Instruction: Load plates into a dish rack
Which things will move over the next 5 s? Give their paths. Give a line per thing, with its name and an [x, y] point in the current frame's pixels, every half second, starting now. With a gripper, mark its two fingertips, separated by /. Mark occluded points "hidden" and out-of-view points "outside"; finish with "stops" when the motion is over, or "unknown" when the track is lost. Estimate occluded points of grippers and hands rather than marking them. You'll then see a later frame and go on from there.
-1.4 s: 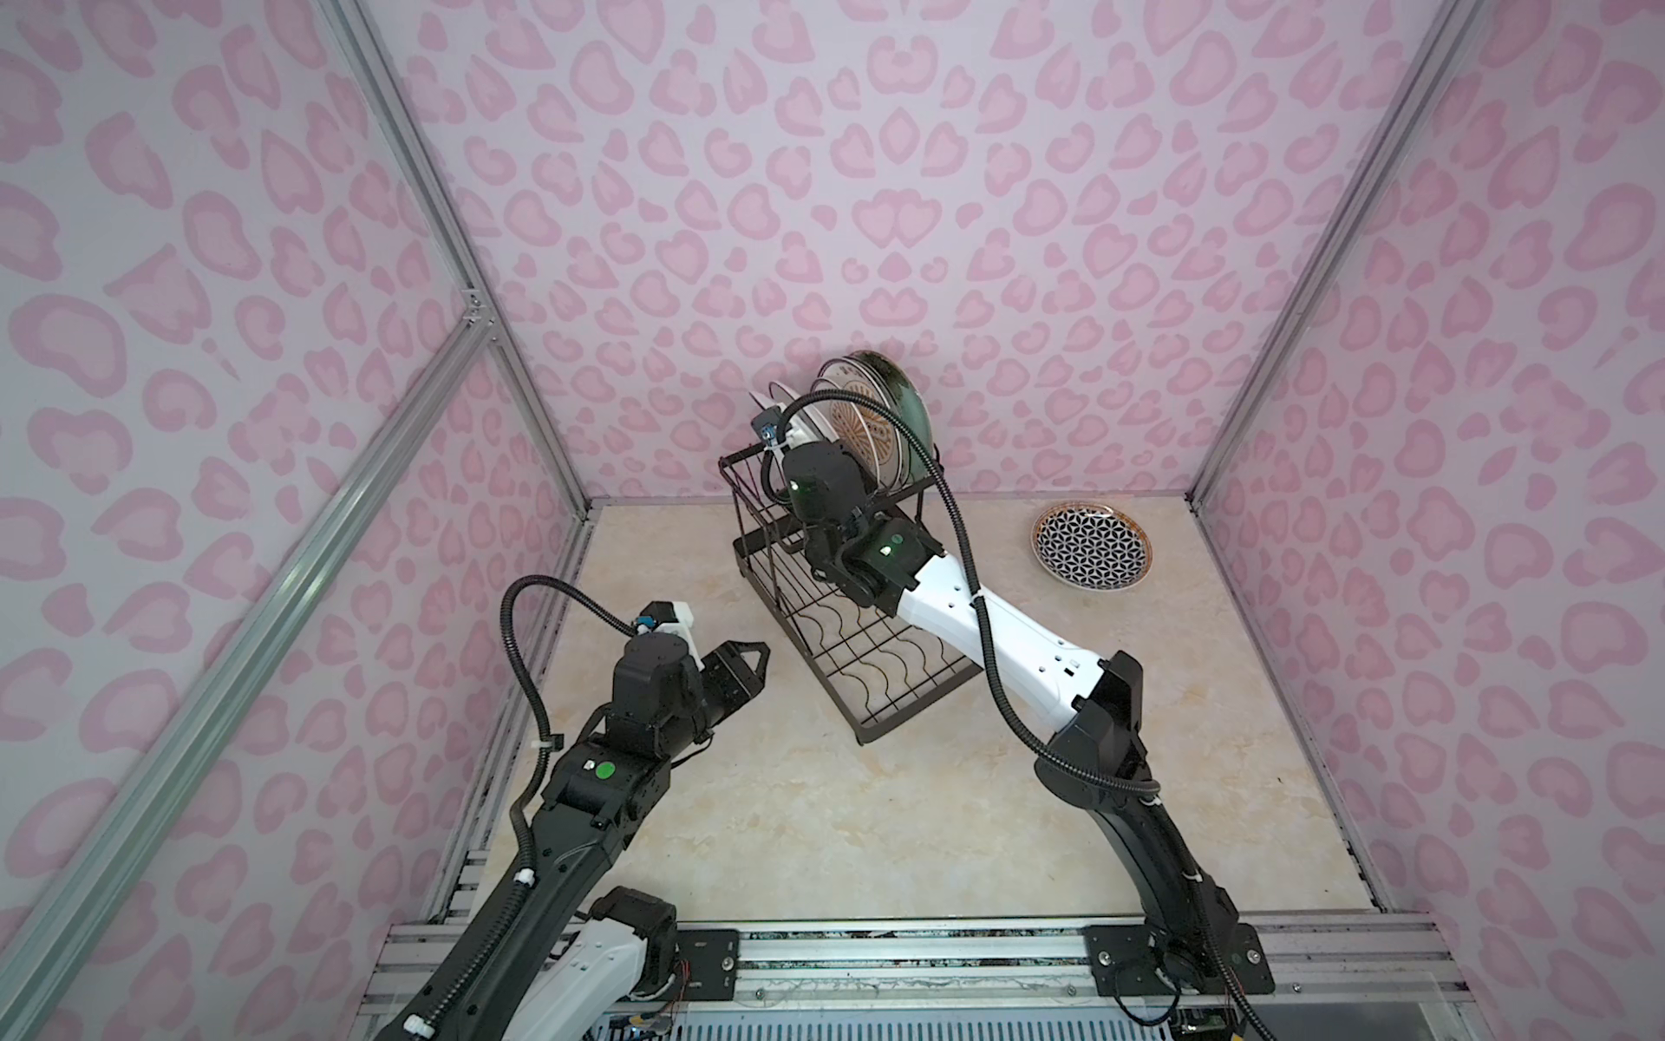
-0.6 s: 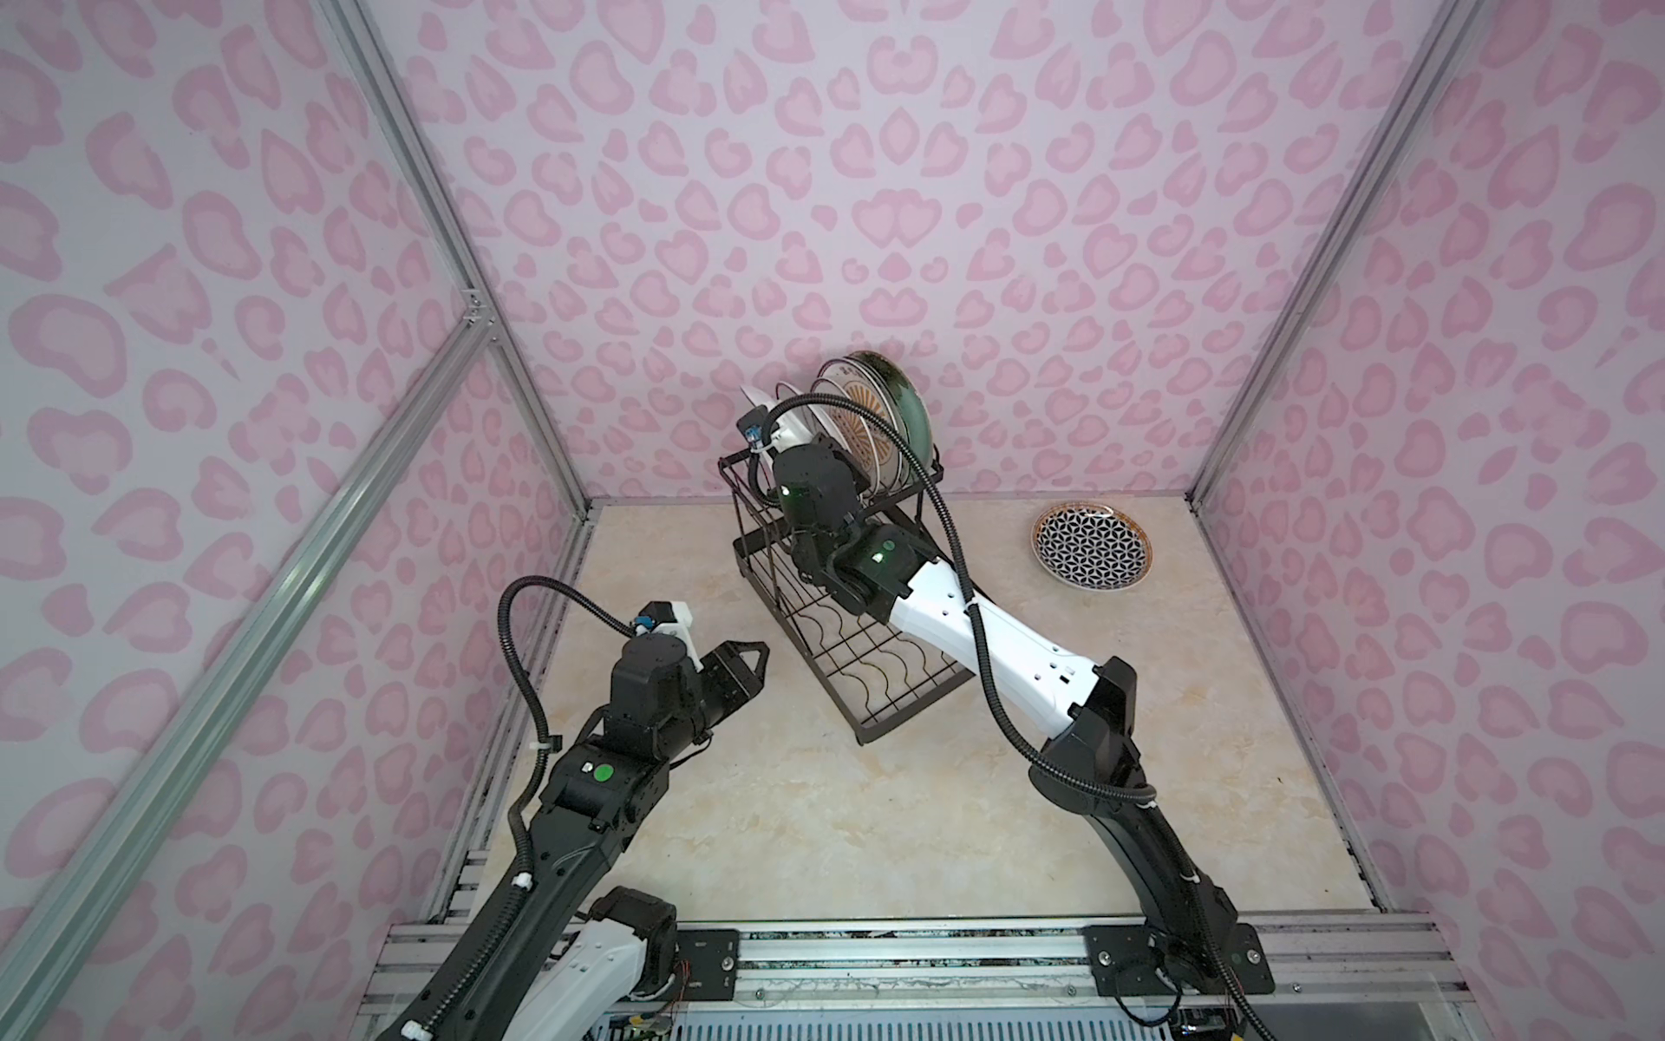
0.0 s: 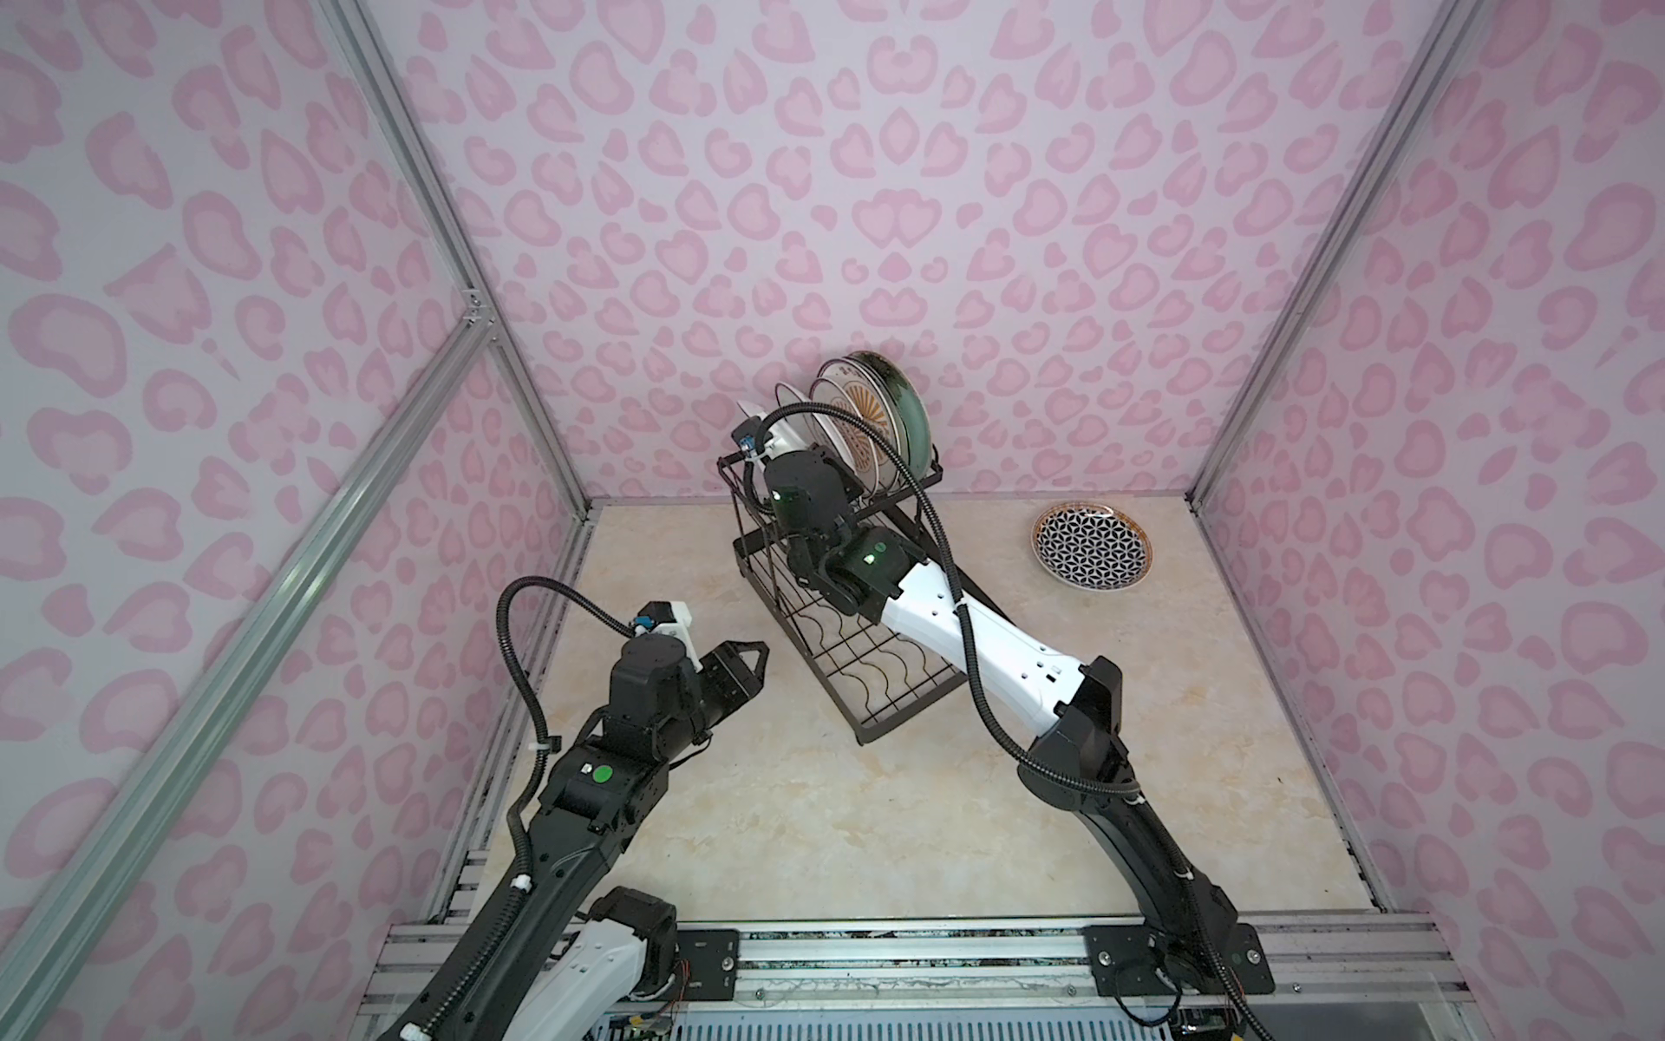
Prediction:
robot's left gripper: [745, 662]/[765, 646] [745, 663]/[765, 647] [746, 663]/[765, 647] [746, 663]/[765, 647] [745, 663]/[765, 648] [745, 663]/[765, 647] [746, 663]/[766, 647] [748, 663]/[768, 647] [743, 659]/[765, 642] [757, 647]/[780, 631] [811, 652]/[832, 640]
robot's right gripper: [810, 451]/[813, 448] [816, 451]/[819, 448] [820, 449]/[823, 447] [821, 447]/[825, 444] [826, 444]/[830, 442] [827, 445]/[830, 443] [827, 449]/[839, 443] [818, 444]/[844, 431] [832, 419]/[866, 405] [1007, 432]/[1051, 425] [1151, 555]/[1179, 569]

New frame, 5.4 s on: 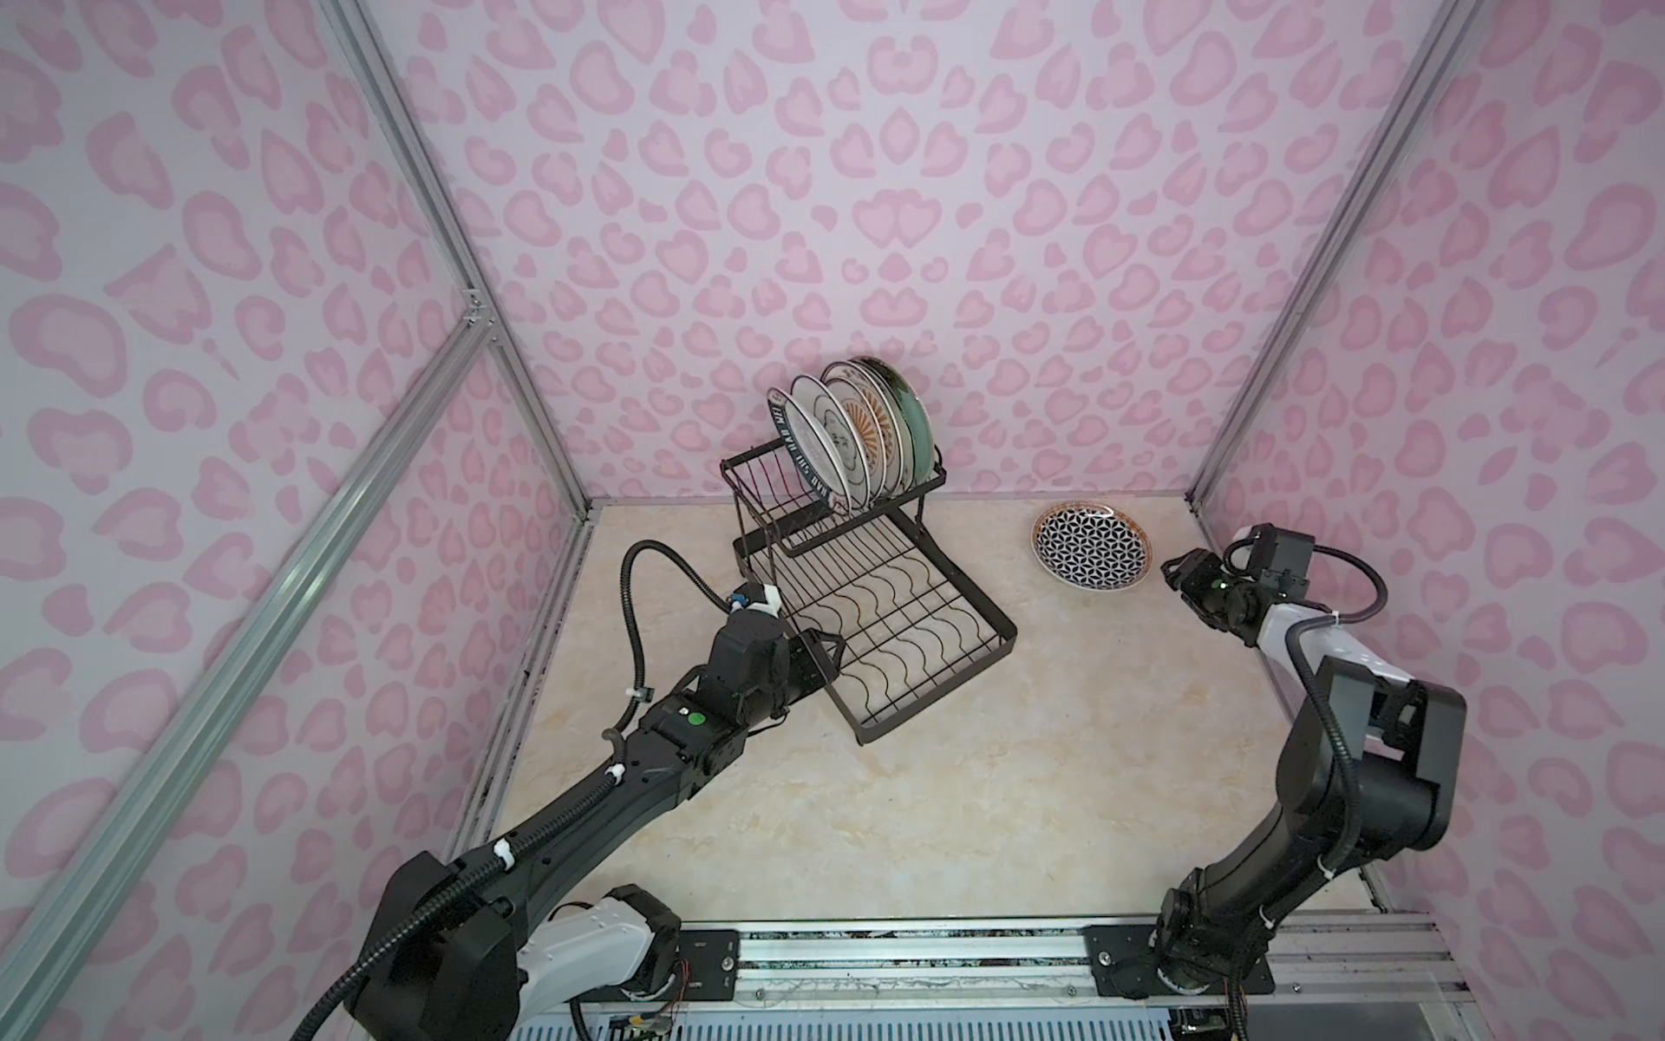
black-and-white patterned plate: [1090, 544] [1090, 544] [1089, 544] [1085, 546] [1081, 548] [1073, 540] [1052, 494] [1030, 448] [916, 429] [830, 417] [797, 421]
robot's left gripper: [823, 653]/[843, 640] [815, 651]/[836, 639] [809, 655]/[831, 643] [805, 656]/[828, 644] [803, 658]/[826, 645] [764, 651]/[788, 638] [754, 629]/[781, 614] [784, 563]/[811, 549] [807, 514]/[831, 502] [701, 530]/[725, 512] [693, 582]/[718, 564]
robot's right gripper: [1164, 566]/[1186, 589] [1138, 557]/[1155, 579] [1117, 554]/[1135, 574] [1111, 551]/[1125, 566] [1113, 565]/[1116, 568] [1126, 560]/[1128, 562] [1124, 503]/[1126, 505] [1093, 453]/[1096, 454] [978, 421]/[980, 422] [882, 405]/[885, 405] [852, 404]/[856, 403]

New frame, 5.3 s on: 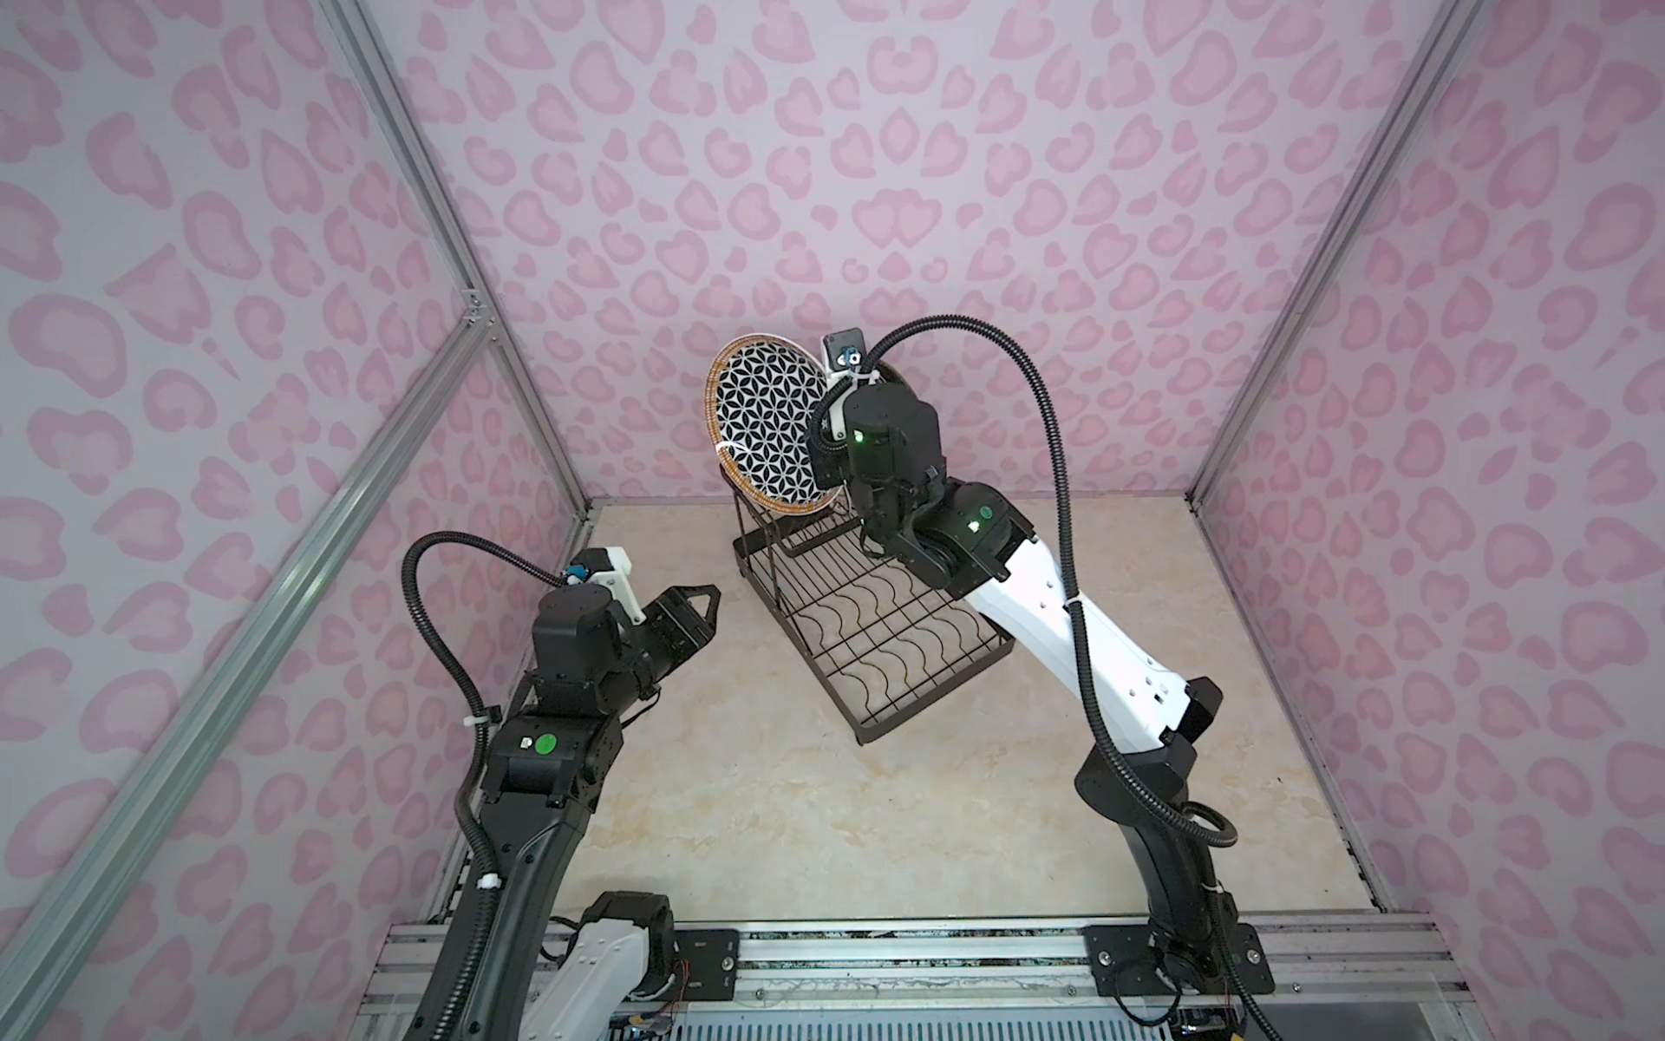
robot's left gripper: [693, 610]/[716, 590] [689, 628]/[712, 608] [695, 641]/[717, 621] stops
robot's right gripper: [834, 399]/[838, 398] [799, 403]/[803, 401] [790, 409]/[794, 408] [788, 416]/[792, 415] [784, 428]/[787, 426] [792, 421]/[795, 419] [790, 432]/[793, 430] stops

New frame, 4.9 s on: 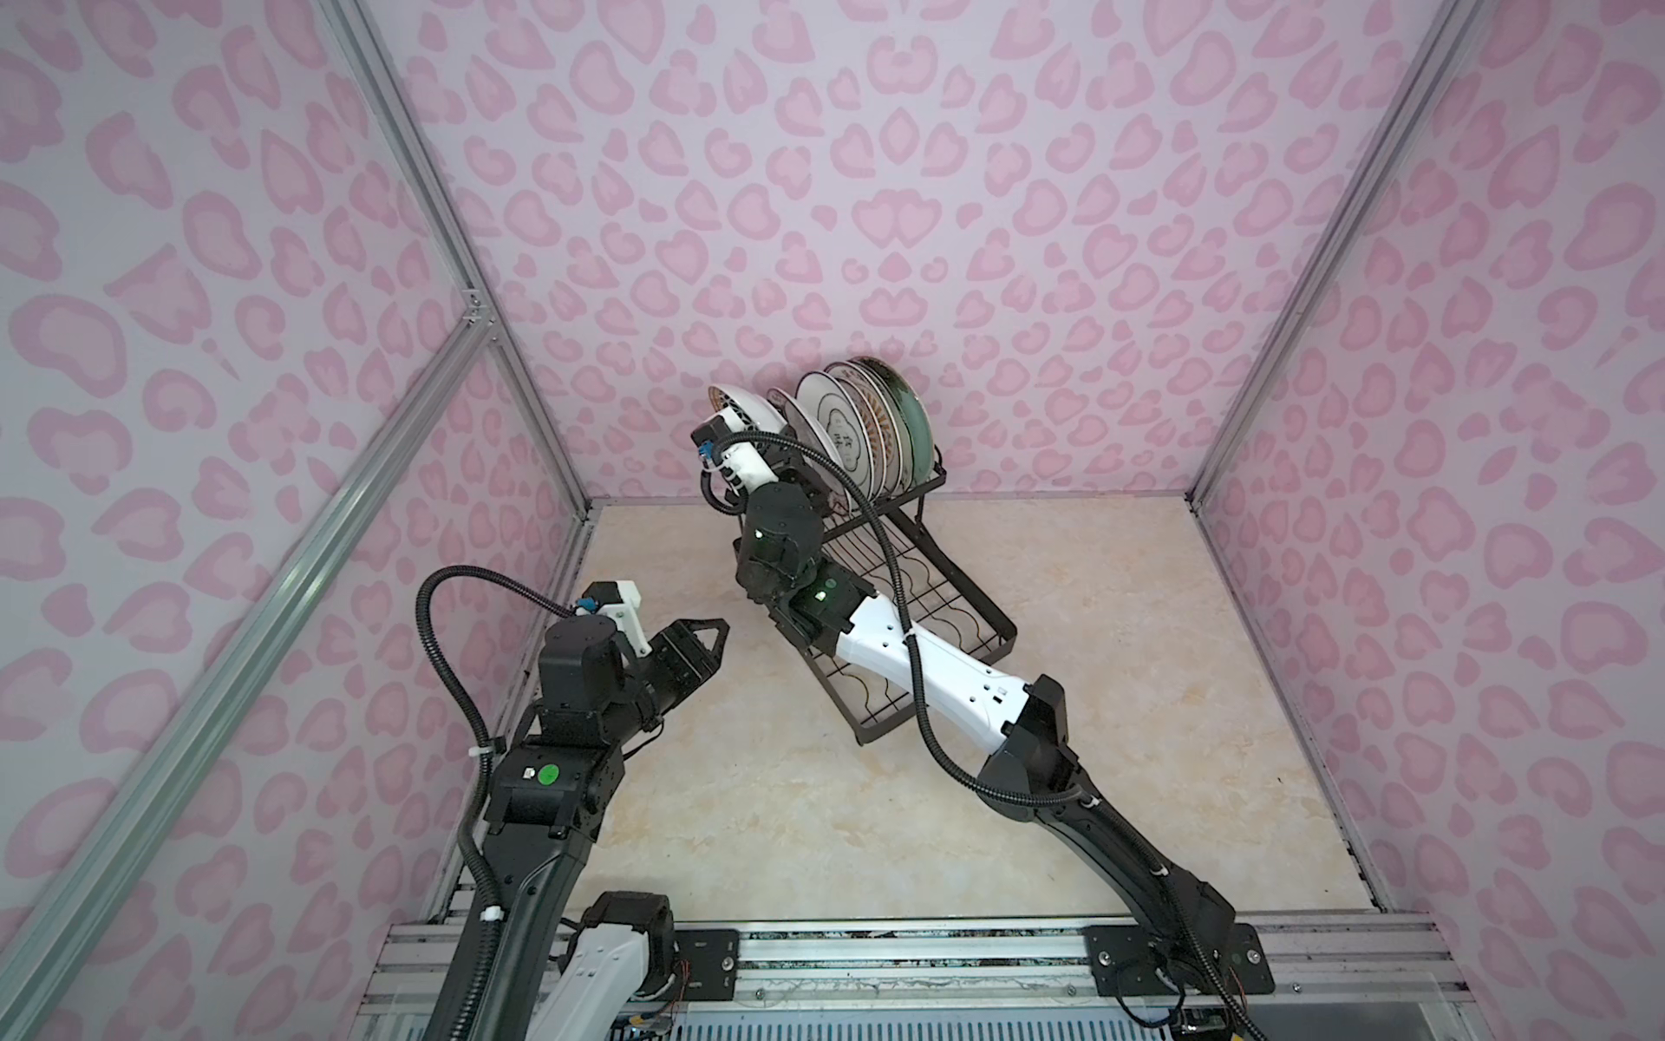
robot's left gripper: [704, 643]/[725, 624] [703, 643]/[724, 624] [702, 644]/[723, 625] [700, 645]/[722, 625] [647, 574]/[705, 542] [596, 564]/[662, 534] [608, 624]/[668, 603] [629, 657]/[687, 643] [636, 646]/[696, 636] stops
robot's right gripper: [783, 430]/[785, 428] [786, 437]/[789, 435] [782, 450]/[794, 445] [776, 444]/[808, 431] [882, 383]/[952, 366] [1215, 486]/[1311, 512] [1186, 616]/[1254, 647] [1167, 615]/[1231, 641] [1104, 645]/[1167, 655] [1093, 629]/[1159, 633] [1090, 629]/[1155, 632]

